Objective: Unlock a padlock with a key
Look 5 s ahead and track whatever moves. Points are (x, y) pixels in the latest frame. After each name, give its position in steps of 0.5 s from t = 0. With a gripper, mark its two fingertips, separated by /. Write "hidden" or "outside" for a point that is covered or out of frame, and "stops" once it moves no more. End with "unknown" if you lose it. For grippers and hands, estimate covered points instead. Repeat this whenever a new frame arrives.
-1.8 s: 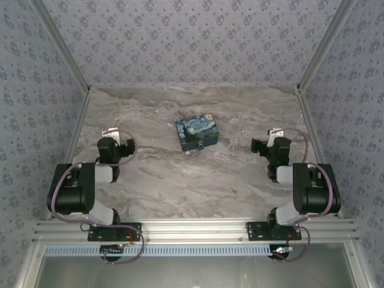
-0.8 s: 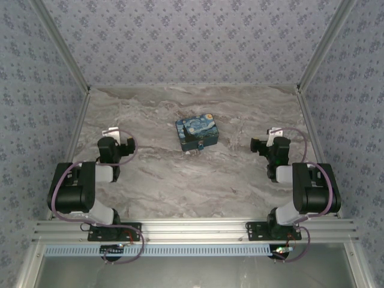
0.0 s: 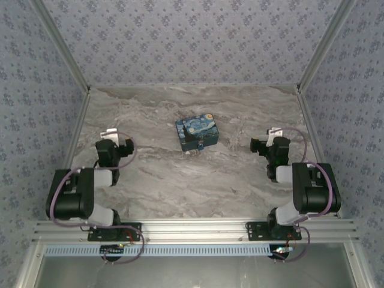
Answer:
small metal key: (234, 191) (234, 191) (234, 191) hidden hidden hidden hidden hidden hidden (215, 172) (207, 164)
robot's left gripper: (106, 139)/(127, 136) (100, 128)/(119, 119) (142, 150)/(156, 142) (159, 170)/(173, 165) (161, 170)/(176, 164) (161, 169)/(175, 163) (159, 168)/(173, 162) (157, 168)/(172, 162) (156, 169)/(170, 162) (160, 167)/(174, 161) (178, 154)/(187, 152)
robot's right gripper: (256, 138)/(277, 138) (258, 125)/(280, 125) (231, 152)/(247, 150) (233, 185)/(244, 186) (232, 190)/(239, 191) (233, 191)/(238, 191) (234, 191)/(238, 191) (235, 192)/(237, 192) (234, 191)/(234, 191) (221, 178)/(221, 178) (209, 162)/(209, 162)

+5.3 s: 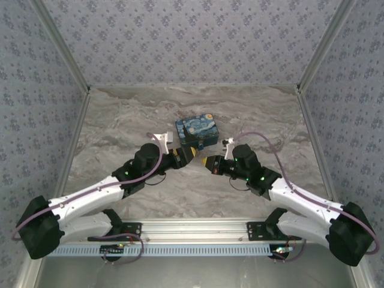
small metal key: (201, 160) (199, 158) (197, 158) (197, 158) (192, 157) (190, 156) (191, 156) (192, 156) (192, 156) (193, 155) (197, 154)
robot's left gripper: (186, 150)/(194, 149) (193, 152)/(198, 151) (195, 151)/(198, 151) (196, 151)/(196, 151) (191, 147)/(191, 147) (188, 147)/(188, 147) (190, 147)/(190, 147) (192, 147)/(192, 147) (192, 147)/(192, 147) (191, 145)/(193, 146) (162, 136)/(179, 135)
robot's right gripper: (203, 160)/(204, 160) (200, 159)/(201, 159) (198, 160)/(198, 160) (198, 159)/(198, 159) (196, 159)/(201, 158) (196, 157)/(202, 151) (192, 160)/(195, 154) (190, 160)/(192, 155) (190, 158)/(191, 156) (191, 157)/(191, 157) (199, 155)/(200, 155)

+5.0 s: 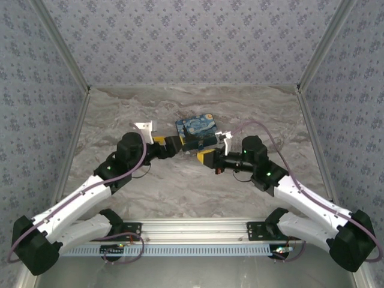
Starry Night tin box: (197, 132) (197, 132) (197, 132) (197, 132) (197, 132) (197, 132) (196, 134) (193, 136) (192, 137) (192, 137) (187, 137)
small blue padlock: (200, 146) (200, 146) (200, 146) (200, 146) (200, 146) (200, 146) (197, 148) (188, 150) stops
small metal key: (197, 154) (204, 158) (208, 160) stops
robot's left gripper: (164, 137)/(181, 136) (166, 140)/(184, 135) (173, 140)/(191, 134) (173, 142)/(190, 136) (174, 142)/(189, 137) (169, 145)/(183, 140) (165, 144)/(179, 139) (156, 142)/(170, 137) (153, 140)/(168, 135) (162, 143)/(177, 137) (161, 146)/(176, 140)
robot's right gripper: (198, 155)/(198, 155) (208, 160)/(208, 160) (210, 164)/(210, 164) (210, 164)/(210, 163) (209, 164)/(209, 164) stops

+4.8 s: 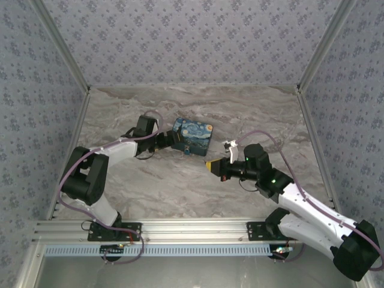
Starry Night tin box: (192, 137) (181, 137) (176, 139) (172, 142) stops
small blue padlock: (187, 151) (184, 151) (176, 153) (167, 157) (167, 157) (167, 157) (167, 156) hidden hidden hidden hidden
small metal key: (206, 163) (205, 162) (204, 161) (203, 161) (193, 159) (183, 143) (181, 141) stops
robot's left gripper: (162, 143)/(177, 138) (158, 148)/(173, 143) (143, 151)/(157, 144) (138, 150)/(153, 144) (156, 162)/(170, 164) (158, 162)/(172, 165) (159, 156)/(171, 159) (161, 158)/(173, 160) (162, 154)/(172, 156) stops
robot's right gripper: (207, 164)/(207, 164) (206, 163)/(206, 163) (205, 163)/(205, 163) (204, 163)/(204, 162) (194, 161)/(194, 161) (184, 146)/(185, 146) (181, 143)/(182, 143) stops

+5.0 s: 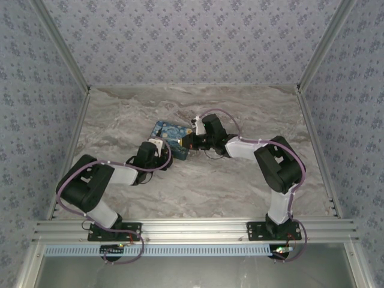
small metal key: (179, 140) (180, 141) (187, 144) (193, 166) (192, 165) (191, 162) (189, 160) (187, 158) stops
robot's left gripper: (165, 154)/(171, 155) (166, 154)/(170, 154) (166, 156)/(171, 156) (172, 157)/(176, 156) (179, 156)/(182, 155) (181, 156)/(185, 154) (182, 156)/(185, 154) (182, 156)/(185, 154) stops
robot's right gripper: (180, 142)/(180, 142) (180, 142)/(180, 142) (187, 145)/(188, 145) (194, 167)/(194, 167) (192, 167)/(192, 167) (191, 165)/(191, 164) (190, 163)/(190, 163) (188, 162)/(189, 162) (188, 161)/(188, 160) stops

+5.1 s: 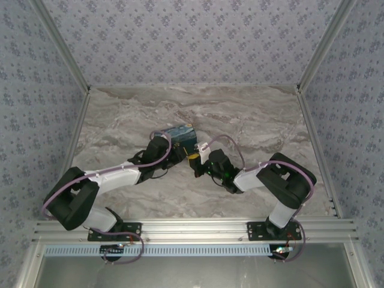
small blue padlock: hidden hidden hidden hidden hidden hidden (183, 158) (179, 161) (177, 163) stops
small metal key: (187, 155) (186, 154) (186, 152) (187, 151) (188, 151) (190, 155) (188, 162) (184, 165) (181, 167) stops
robot's left gripper: (183, 153)/(186, 151) (183, 152)/(186, 150) (182, 151)/(186, 149) (184, 149)/(187, 147) (185, 149)/(189, 146) (182, 150)/(191, 145) (165, 137)/(177, 134) (147, 151)/(160, 147) (154, 168)/(160, 161) (161, 168)/(166, 162) (167, 165)/(172, 159)
robot's right gripper: (188, 157)/(189, 157) (187, 156)/(188, 156) (185, 154)/(186, 153) (186, 151)/(186, 151) (187, 150)/(187, 150) (190, 156)/(190, 156) (189, 162)/(189, 162) (184, 165)/(185, 165) (181, 166)/(181, 166) stops

